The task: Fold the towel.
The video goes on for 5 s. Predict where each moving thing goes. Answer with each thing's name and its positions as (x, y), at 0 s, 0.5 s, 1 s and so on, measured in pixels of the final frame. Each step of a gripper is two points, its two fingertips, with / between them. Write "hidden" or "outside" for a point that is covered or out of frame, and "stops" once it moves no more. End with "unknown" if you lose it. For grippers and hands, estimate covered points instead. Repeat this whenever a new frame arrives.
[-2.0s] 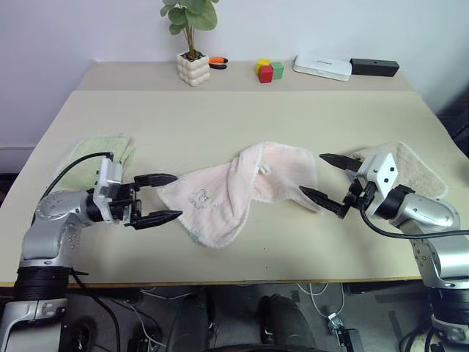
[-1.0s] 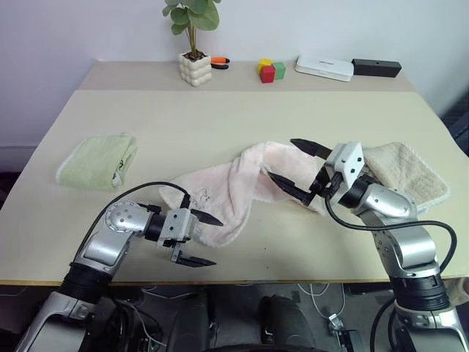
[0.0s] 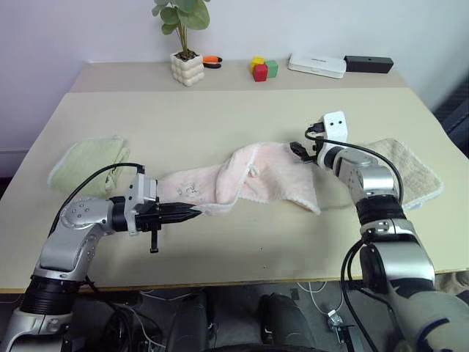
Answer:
pink towel: (242, 180) (243, 180) (249, 175) (224, 121) (214, 124) (224, 181) (224, 198) (219, 188) stops
left gripper: (197, 206)/(202, 212) (199, 208)/(204, 213) (178, 152)/(182, 154) (146, 58)/(151, 60) (134, 115)/(138, 117) (127, 183)/(132, 186) (125, 185)/(131, 188) (126, 170)/(131, 172) (125, 162)/(131, 164) (126, 145)/(135, 150) (128, 129)/(140, 136)
right gripper: (290, 144)/(311, 135) (292, 150)/(299, 147) (306, 143)/(310, 142) (310, 79)/(314, 76) (306, 132)/(310, 129) (319, 200)/(323, 197) (324, 200)/(328, 197) (311, 166)/(314, 162) (307, 162)/(311, 157) (305, 152)/(315, 142) (304, 142)/(319, 128)

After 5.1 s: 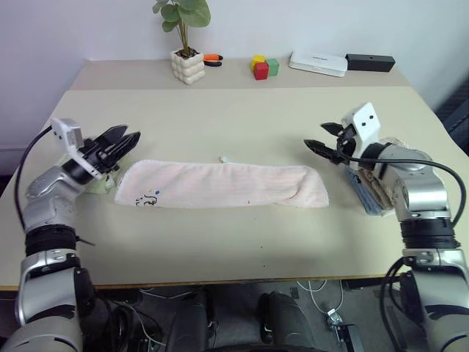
pink towel: (221, 185) (221, 185) (222, 187) (223, 188) (223, 188) (223, 188) (222, 187) (219, 185) (224, 185) (234, 187) (219, 186)
left gripper: (128, 125)/(141, 133) (188, 140)/(192, 140) (181, 165)/(184, 165) (156, 163)/(162, 165) (169, 153)/(182, 167) (173, 154)/(179, 179) (172, 165)/(171, 193) (171, 166)/(170, 194) (170, 164)/(171, 191) (166, 160)/(169, 188) (166, 158)/(169, 187)
right gripper: (303, 140)/(320, 125) (273, 148)/(277, 148) (294, 175)/(298, 174) (310, 168)/(318, 168) (312, 168)/(326, 172) (315, 198)/(322, 209) (309, 190)/(315, 213) (308, 174)/(312, 197) (315, 181)/(318, 188) (325, 187)/(328, 192) (280, 168)/(284, 167)

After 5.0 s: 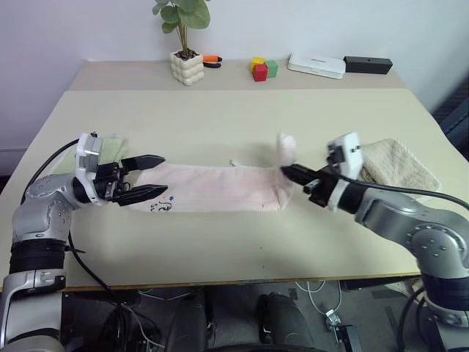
pink towel: (219, 186) (210, 185) (205, 187) (205, 187) (205, 187) (205, 188) (205, 188) (205, 188) (215, 186) (226, 184) (238, 182)
left gripper: (166, 158)/(169, 187) (160, 167)/(162, 195) (158, 169)/(162, 197) (172, 159)/(176, 188) (178, 162)/(182, 190) (176, 164)/(180, 192) (173, 183)/(178, 195) (165, 198)/(167, 195) (176, 194)/(178, 189) (196, 179)/(199, 175) (216, 164)/(219, 160)
right gripper: (280, 168)/(284, 167) (234, 190)/(239, 187) (219, 202)/(225, 197) (215, 186)/(233, 166) (232, 163)/(237, 161) (229, 183)/(234, 180) (221, 172)/(244, 157) (251, 188)/(264, 154) (267, 192)/(281, 158) (285, 196)/(300, 162) (303, 199)/(320, 166)

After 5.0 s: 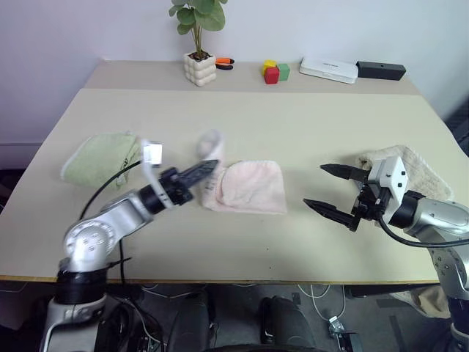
pink towel: (238, 182) (252, 184) (255, 187) (253, 188) (253, 188) (251, 188) (251, 188) (250, 188) (246, 188) (246, 188) (251, 189)
left gripper: (216, 164)/(219, 160) (267, 182)/(274, 184) (282, 187)/(291, 194) (257, 151)/(267, 157) (247, 158)/(250, 157) (247, 166)/(250, 166) (240, 167)/(247, 167) (225, 160)/(246, 162) (206, 169)/(222, 169) (219, 185)/(224, 183) (225, 189)/(230, 187)
right gripper: (303, 199)/(320, 166) (307, 195)/(328, 162) (309, 181)/(334, 152) (290, 138)/(317, 125) (264, 156)/(267, 154) (264, 171)/(268, 170) (269, 170)/(277, 169) (271, 167)/(296, 166) (273, 162)/(299, 158) (262, 160)/(287, 147) (262, 155)/(288, 139)

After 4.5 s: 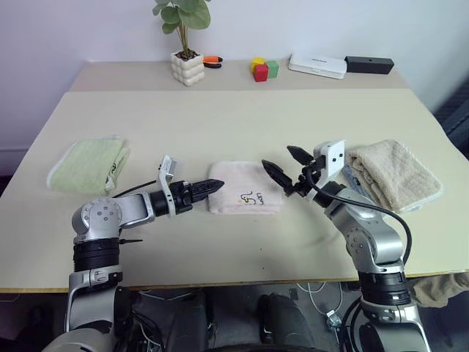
pink towel: (246, 188) (251, 189) (255, 190) (249, 175) (161, 101) (75, 96) (68, 122) (74, 149) (75, 161) (77, 160) (79, 159)
left gripper: (219, 185)/(224, 183) (225, 189)/(230, 187) (230, 193)/(236, 191) (226, 180)/(230, 176) (156, 100)/(159, 94) (70, 96)/(70, 89) (58, 123)/(59, 116) (61, 159)/(63, 152) (71, 188)/(71, 178) (118, 199)/(122, 198) (169, 193)/(183, 213)
right gripper: (262, 160)/(287, 147) (262, 155)/(288, 139) (262, 150)/(289, 132) (278, 185)/(296, 158) (267, 184)/(284, 155) (267, 189)/(281, 158) (270, 188)/(283, 156) (268, 187)/(281, 155) (265, 185)/(278, 152) (266, 189)/(278, 155) (271, 192)/(282, 159)

